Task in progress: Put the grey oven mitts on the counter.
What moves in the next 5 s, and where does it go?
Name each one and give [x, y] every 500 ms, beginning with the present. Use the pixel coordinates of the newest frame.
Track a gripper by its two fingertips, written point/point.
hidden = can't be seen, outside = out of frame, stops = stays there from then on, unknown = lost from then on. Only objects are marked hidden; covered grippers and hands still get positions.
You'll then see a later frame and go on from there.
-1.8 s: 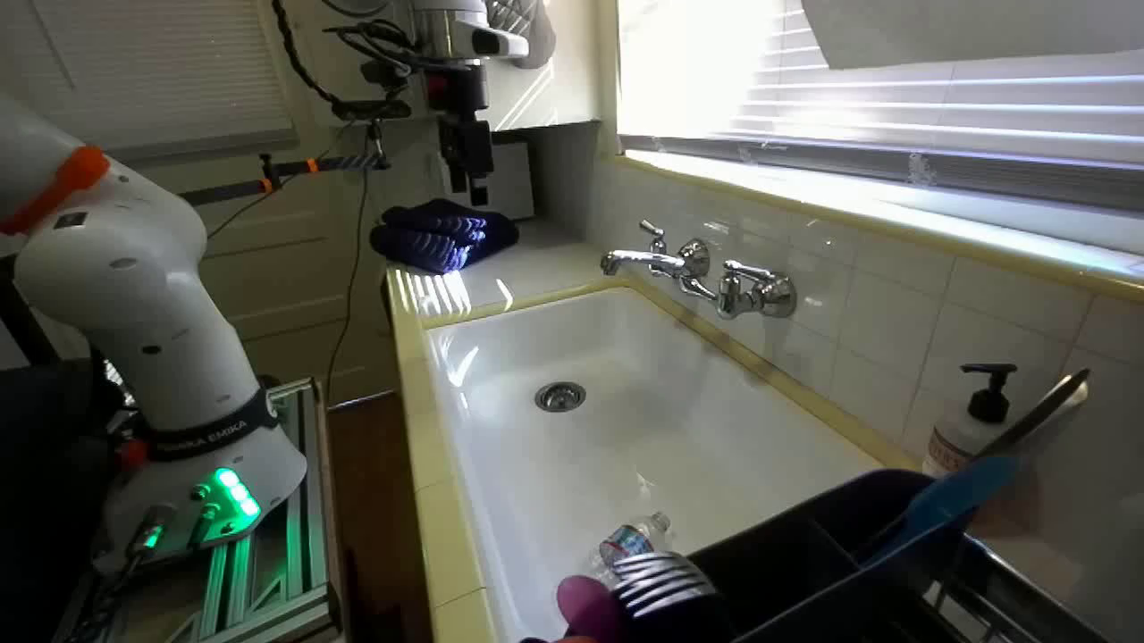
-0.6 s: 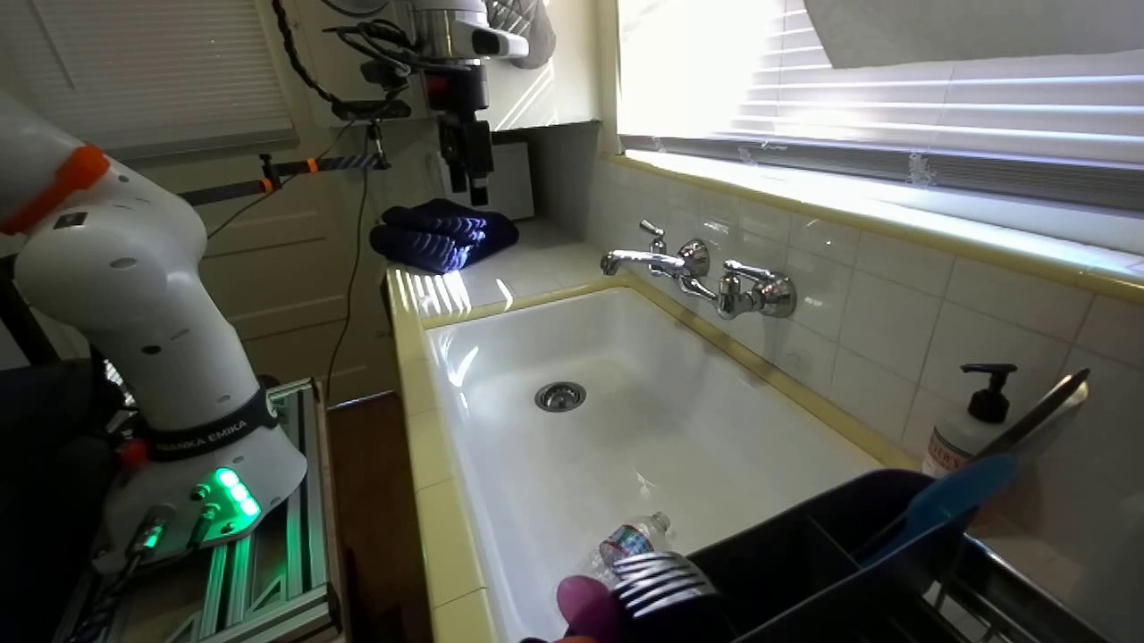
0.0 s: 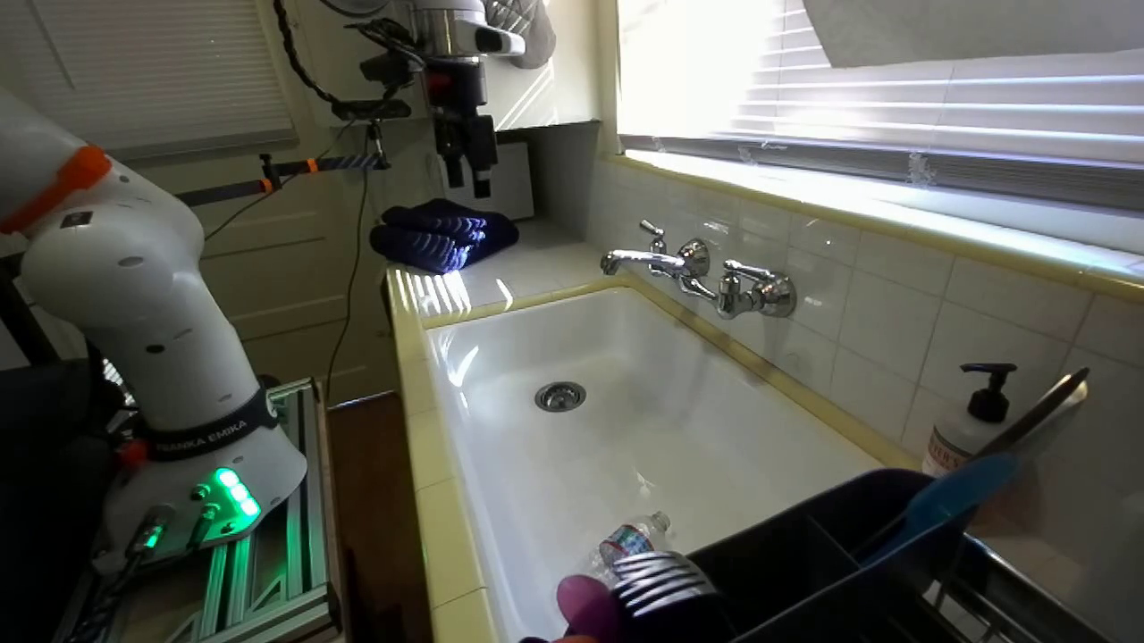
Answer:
gripper: [483, 199]/[458, 189] [505, 143]/[469, 147] [521, 129]/[485, 136] [530, 101]/[494, 108] [537, 68]/[499, 71] [535, 47]/[494, 49] [537, 18]/[496, 22] [534, 6]/[492, 10] [529, 7]/[501, 10] [519, 10]/[511, 11] [516, 6]/[511, 7]

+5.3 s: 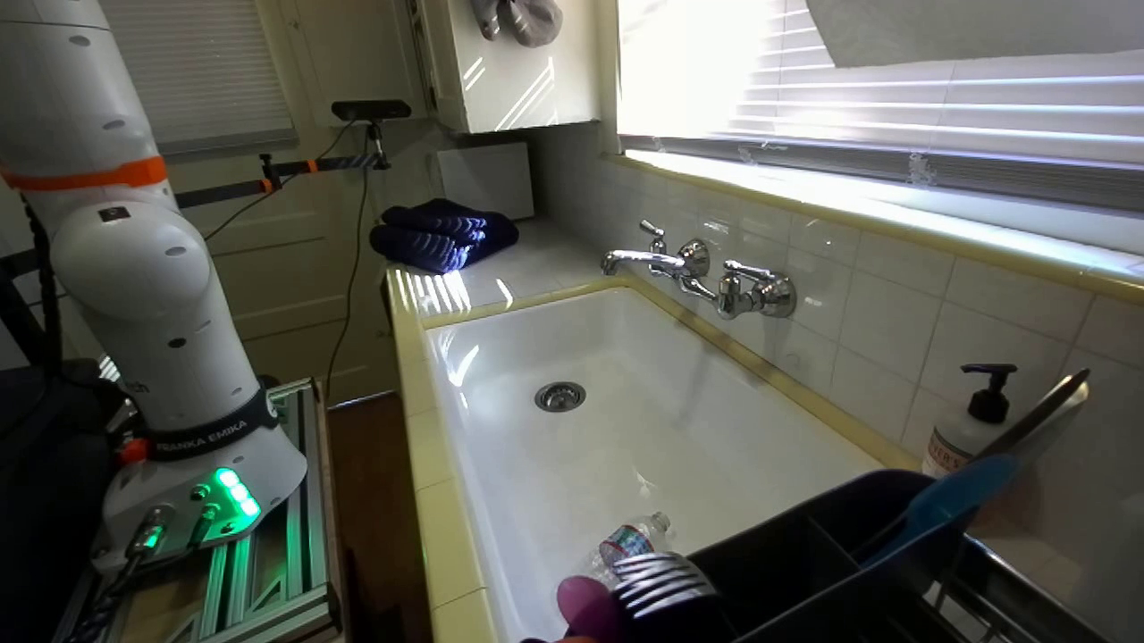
grey oven mitt: [520, 18] [520, 17] [524, 17] [524, 20] [515, 27] [501, 29] [490, 29] stops
gripper: outside outside outside outside outside/[495, 2] outside outside outside outside outside outside

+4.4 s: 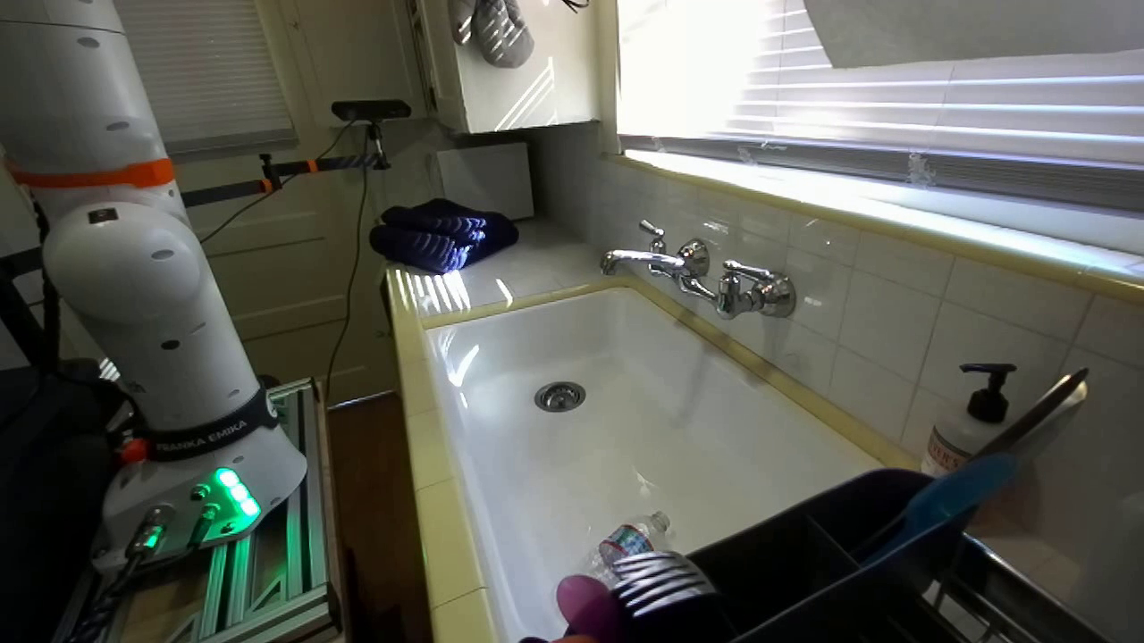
grey oven mitt: [493, 27] [493, 24] [493, 21] [494, 20] [496, 20] [496, 20] [502, 24] [508, 28] [513, 42] [512, 73] [507, 113]
gripper: outside outside outside outside outside outside outside outside [517, 14]/[511, 16] [520, 63]/[514, 64] [513, 112]/[507, 113]

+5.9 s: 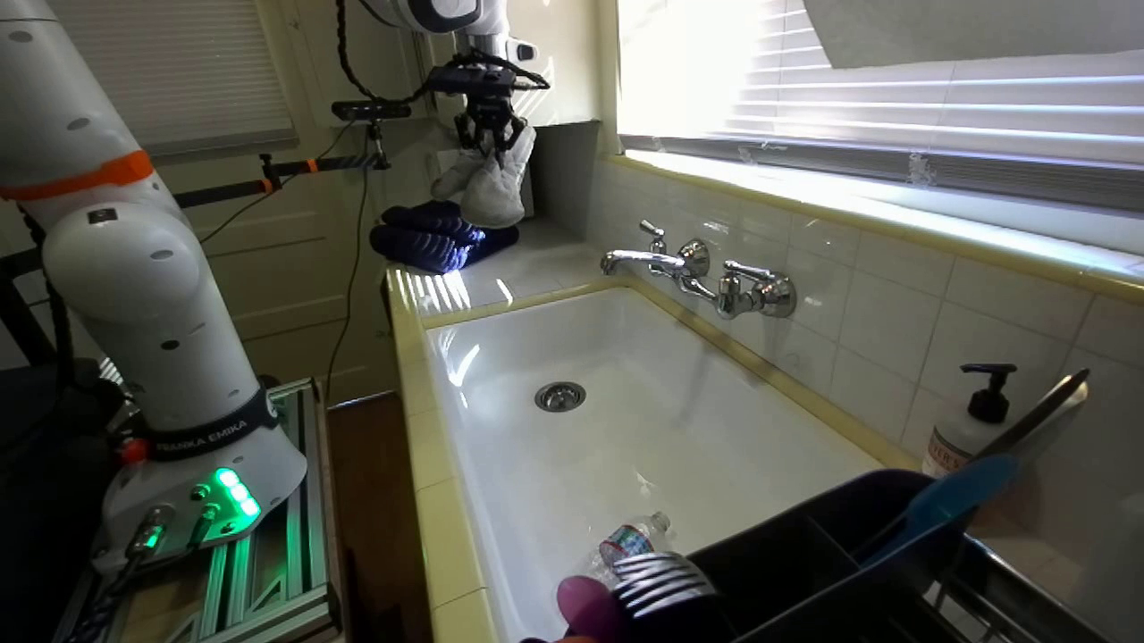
grey oven mitt: [490, 173] [489, 179] [488, 185] [492, 203] [497, 217] [497, 223] [496, 228] [503, 262] [509, 286] stops
gripper: [500, 169]/[494, 169] [500, 169]/[494, 169] [499, 175]/[493, 174] [496, 201]/[492, 199] [501, 213]/[498, 211] [498, 223]/[496, 221] [497, 226]/[495, 224] [499, 227]/[491, 220] [506, 222]/[488, 206] [512, 215]/[494, 199] [518, 198]/[497, 184]

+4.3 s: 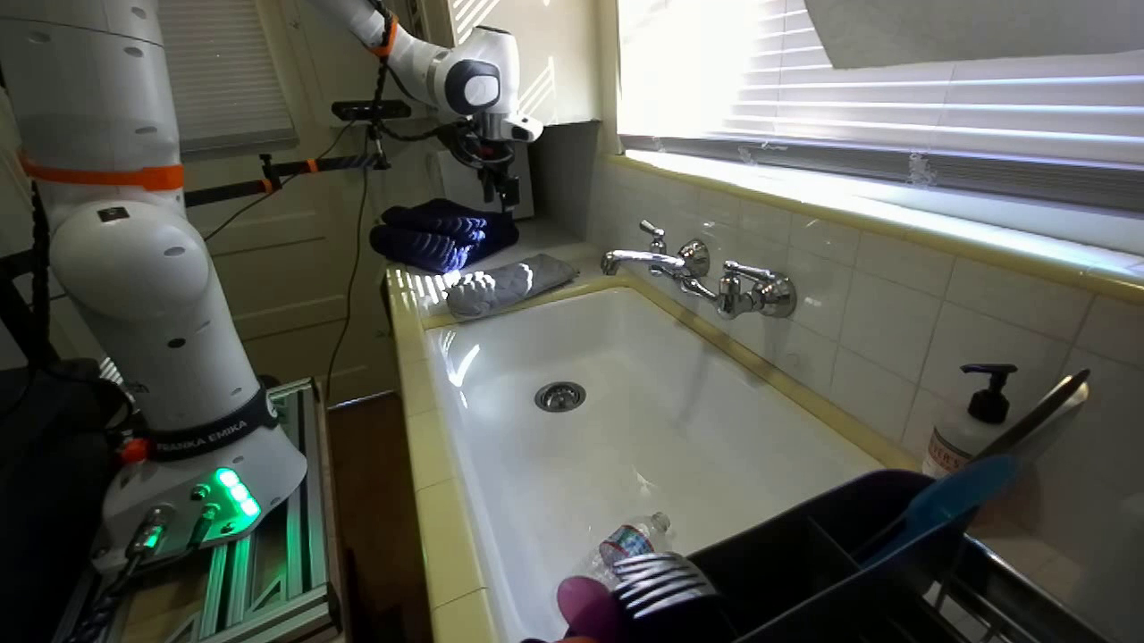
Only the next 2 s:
gripper: [508, 219]/[491, 203] [516, 207]/[497, 192] [516, 187]/[494, 174] [508, 162]/[483, 154] [506, 137]/[479, 132]

